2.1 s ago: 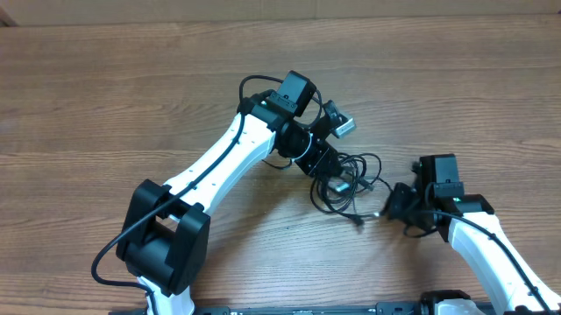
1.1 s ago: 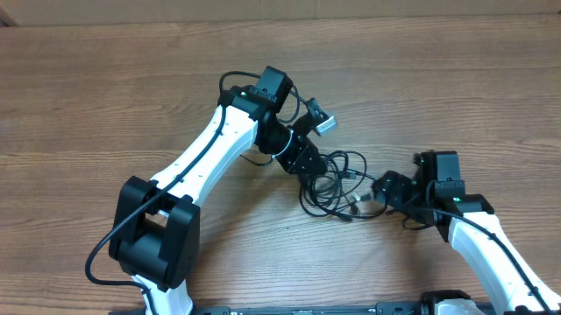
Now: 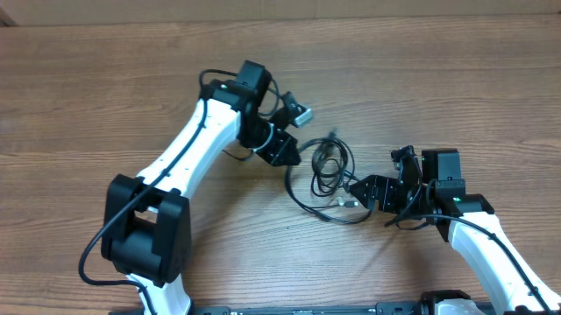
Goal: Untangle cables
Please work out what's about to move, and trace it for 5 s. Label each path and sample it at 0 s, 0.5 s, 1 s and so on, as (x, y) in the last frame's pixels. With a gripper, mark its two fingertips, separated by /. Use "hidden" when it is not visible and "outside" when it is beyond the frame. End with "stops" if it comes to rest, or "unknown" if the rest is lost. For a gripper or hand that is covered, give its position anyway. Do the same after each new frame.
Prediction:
black cable with slim silver plug: (326, 179) (268, 131) (266, 117) (258, 138) (261, 147) (261, 147) (261, 147) (261, 147) (262, 148) (265, 149) (279, 151)
coiled black USB cable: (330, 171) (266, 131) (273, 127) (259, 145) (258, 146) (258, 146) (258, 146) (258, 147) (259, 148) (262, 150) (276, 156)
thin black cable with white tag: (333, 184) (273, 138) (275, 131) (265, 151) (268, 151) (268, 151) (268, 151) (268, 152) (269, 153) (272, 154) (286, 160)
robot's left gripper: (296, 160)/(296, 160) (250, 103)/(250, 104) (241, 91)/(241, 91) (210, 101)/(210, 101) (229, 104)/(268, 114) (198, 111)/(235, 108) (200, 121)/(225, 112) (215, 141)/(232, 134) (225, 146)/(234, 143) (229, 149)/(229, 149) (263, 122)/(264, 122)
robot's right gripper: (354, 191)/(380, 195) (367, 191)/(396, 199) (368, 191)/(396, 199) (368, 191)/(396, 199) (368, 191)/(396, 199) (368, 191)/(396, 199) (368, 192)/(396, 199) (368, 192)/(396, 200) (368, 192)/(396, 200) (365, 191)/(397, 200) (345, 179)/(370, 181)

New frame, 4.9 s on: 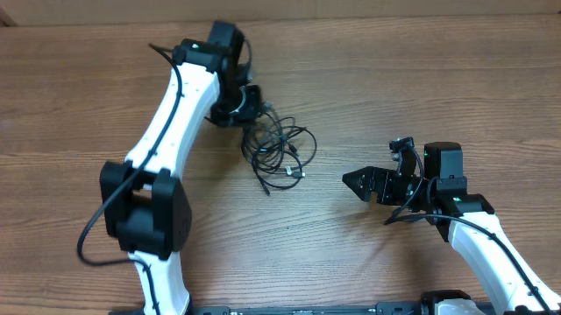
black cable with slim silver plug: (275, 149) (305, 166) (319, 162) (326, 159) (326, 160) (331, 164) (345, 171) (352, 175) stops
coiled black USB cable: (272, 153) (303, 172) (317, 171) (323, 169) (323, 169) (330, 171) (345, 177) (351, 181) stops
thin black cable with white tag: (282, 157) (312, 179) (320, 185) (323, 188) (323, 189) (330, 192) (349, 198) (361, 201) stops
robot's left gripper: (255, 123)/(256, 123) (302, 131)/(302, 132) (318, 119)/(318, 119) (329, 112)/(329, 112) (329, 112)/(329, 112) (323, 110)/(323, 110) (241, 85)/(241, 85) (234, 86)/(251, 91) (284, 124)/(302, 127) (299, 165)/(327, 162) (323, 184)/(349, 178)
robot's right gripper: (346, 179)/(371, 181) (340, 177)/(362, 176) (341, 175)/(361, 176) (344, 172)/(353, 181) (343, 179)/(349, 186) (335, 193)/(335, 193) (413, 208)/(413, 208) (390, 190)/(390, 190) (388, 192)/(388, 192) stops

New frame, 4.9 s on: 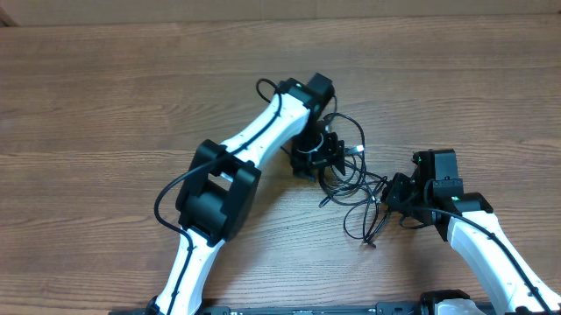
black cable with slim silver plug: (351, 175) (351, 175) (351, 175) (351, 175) (351, 175) (343, 178) (330, 179) (310, 175) (318, 169) (324, 163) (326, 163)
coiled black USB cable: (349, 180) (349, 180) (349, 180) (350, 181) (351, 181) (350, 184) (350, 189) (354, 193) stops
thin black cable with white tag: (360, 201) (360, 201) (360, 201) (360, 201) (360, 201) (361, 204) (363, 207) (371, 206) stops
robot's left gripper: (317, 180)/(345, 173) (319, 188)/(345, 180) (311, 187)/(337, 178) (318, 187)/(331, 182) (321, 185)/(327, 184) (302, 182)/(302, 182) (220, 117)/(220, 117) (107, 120)/(107, 119) (111, 119)/(116, 113) (222, 104)/(252, 100) (280, 160)/(313, 157)
robot's right gripper: (387, 193)/(387, 193) (387, 195)/(387, 195) (387, 195)/(387, 195) (387, 195)/(387, 195) (387, 195)/(387, 195) (388, 198)/(388, 198) (399, 206)/(399, 206) (421, 209)/(421, 209) (404, 190)/(404, 190) (396, 197)/(407, 205) (402, 201)/(415, 210)

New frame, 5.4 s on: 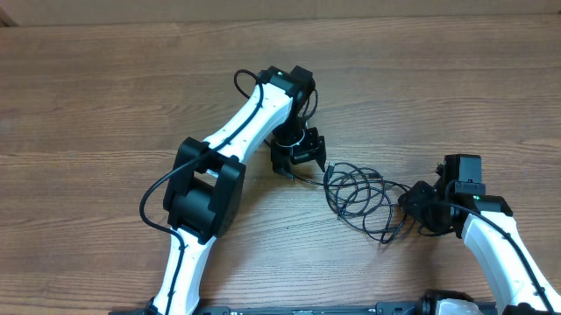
black cable with slim silver plug: (326, 163) (326, 163) (327, 163) (313, 152) (224, 133) (209, 132) (217, 130) (217, 125) (215, 120) stops
coiled black USB cable: (356, 192) (356, 192) (356, 192) (349, 191) (306, 170) (288, 163) stops
thin black cable with white tag: (371, 205) (371, 205) (371, 205) (364, 200) (327, 178) (311, 171) stops
robot's left gripper: (296, 178)/(324, 170) (297, 186)/(326, 175) (296, 186)/(312, 180) (273, 170)/(273, 170) (153, 73)/(154, 73) (116, 76)/(116, 76) (175, 98)/(204, 80) (225, 137)/(257, 127) (217, 146)/(246, 131) (157, 141)/(181, 119) (166, 119)/(194, 98)

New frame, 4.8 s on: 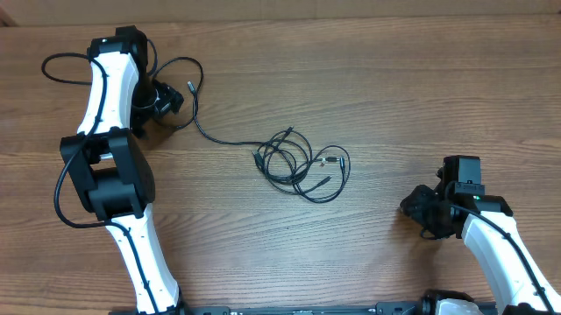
black cable with slim silver plug: (214, 117) (214, 117) (214, 117) (216, 117) (226, 115) (267, 111) (269, 111) (204, 119) (138, 126) (100, 136) (80, 147)
robot's left gripper: (151, 137)/(176, 113) (184, 108)/(216, 95) (186, 127)/(214, 117) (206, 127)/(206, 127) (218, 116)/(218, 116) (255, 87)/(255, 87) (257, 58)/(257, 58) (92, 4)/(93, 4) (72, 44)/(73, 44) outside outside
robot's right gripper: (404, 205)/(420, 216) (404, 205)/(421, 217) (404, 205)/(421, 217) (404, 205)/(421, 217) (389, 179)/(406, 190) (344, 182)/(366, 183) (330, 184)/(351, 182) (330, 185)/(352, 183) stops

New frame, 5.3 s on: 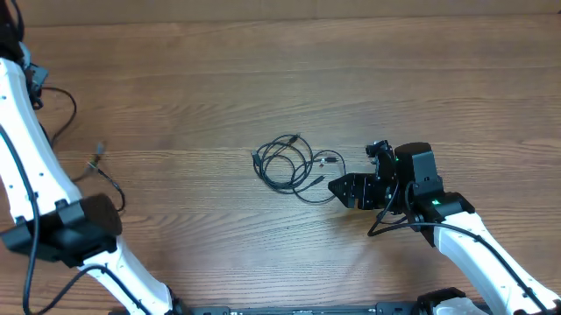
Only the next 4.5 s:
black cable with slim silver plug: (68, 153) (73, 165) (79, 177) (81, 184) (81, 188) (81, 191) (81, 191) (76, 189) (68, 185) (60, 182)
robot's left gripper: (18, 112)/(18, 112) (38, 118)/(38, 117) (30, 129)/(48, 106) (104, 103)/(133, 82) (156, 104)/(192, 92) (173, 147)/(205, 138) (189, 158)/(217, 151) (204, 161)/(207, 160) (190, 144)/(190, 144) (59, 114)/(60, 114)

